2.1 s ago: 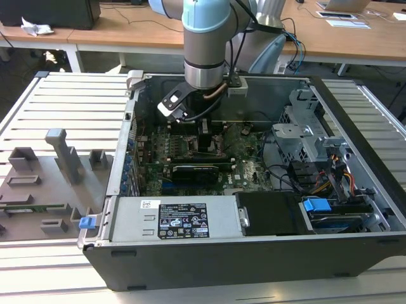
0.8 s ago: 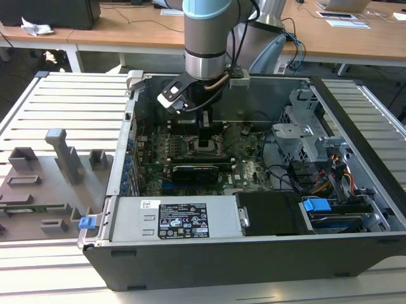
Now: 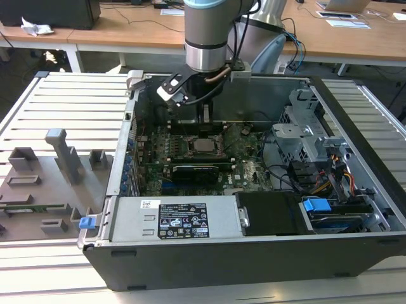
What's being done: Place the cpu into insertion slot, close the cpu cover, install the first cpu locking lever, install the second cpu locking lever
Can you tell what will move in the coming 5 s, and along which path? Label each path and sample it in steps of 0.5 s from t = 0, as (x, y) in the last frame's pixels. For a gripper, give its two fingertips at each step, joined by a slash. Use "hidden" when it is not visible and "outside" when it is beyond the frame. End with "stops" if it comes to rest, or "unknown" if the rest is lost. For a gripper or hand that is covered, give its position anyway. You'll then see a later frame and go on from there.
gripper: (204, 137)/(204, 137) (204, 130)/(204, 130) (205, 124)/(205, 124) (210, 121)/(210, 121) (214, 121)/(214, 121) (215, 118)/(215, 118) (215, 118)/(215, 118) (215, 118)/(215, 118) (217, 118)/(217, 118) (228, 118)/(228, 118) (236, 118)/(236, 118)

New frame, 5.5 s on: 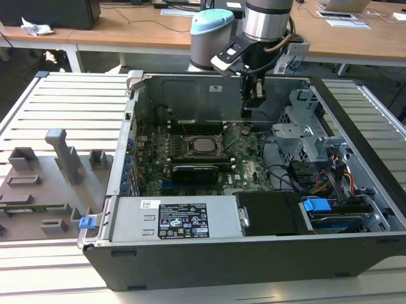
gripper: (245, 118)/(245, 117) (252, 118)/(252, 117) (253, 118)/(252, 117) (253, 118)/(252, 118) (252, 119)/(252, 119) (252, 121)/(252, 121) (251, 123)/(251, 123) (251, 124)/(251, 124) (250, 126)/(250, 126) (250, 128)/(250, 127) (249, 130)/(249, 130)

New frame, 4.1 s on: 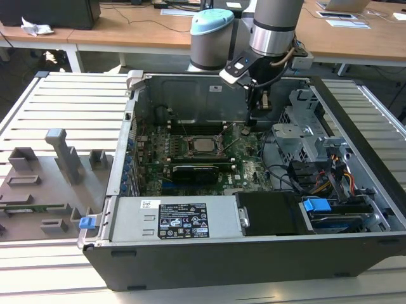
gripper: (250, 126)/(250, 126) (250, 128)/(250, 128) (249, 130)/(249, 130) (248, 132)/(248, 131) (248, 133)/(248, 133) (248, 135)/(248, 135) (245, 136)/(245, 136) (240, 136)/(240, 136) (237, 136)/(237, 136) (234, 136)/(234, 136) (232, 136)/(232, 136)

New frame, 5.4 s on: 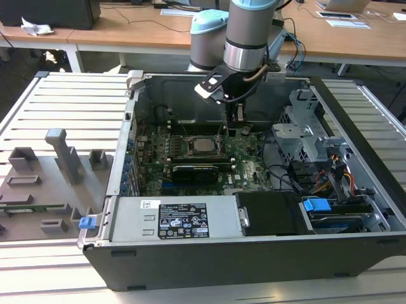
metal CPU socket cover: (220, 136) (219, 136) (218, 136) (216, 136) (214, 136) (213, 137) (211, 137) (209, 138) (207, 140) (206, 143) (205, 144)
gripper: (230, 136)/(230, 136) (230, 136)/(230, 136) (227, 136)/(227, 136) (224, 136)/(224, 136) (221, 136)/(221, 136) (217, 136)/(217, 136) (214, 137)/(214, 136) (211, 137)/(211, 137) (205, 139)/(205, 139) (196, 141)/(196, 141) (191, 143)/(191, 143)

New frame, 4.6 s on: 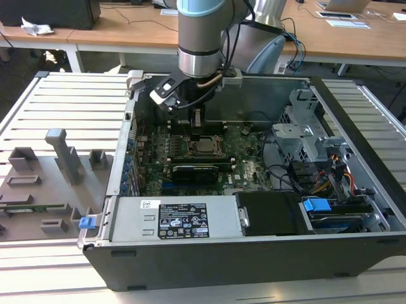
gripper: (194, 141)/(194, 141) (191, 143)/(191, 143) (191, 145)/(191, 145) (194, 145)/(194, 145) (197, 142)/(197, 142) (197, 142)/(197, 142) (202, 145)/(202, 145) (212, 145)/(212, 145) (213, 145)/(213, 145) (213, 143)/(213, 143) (213, 140)/(213, 140)

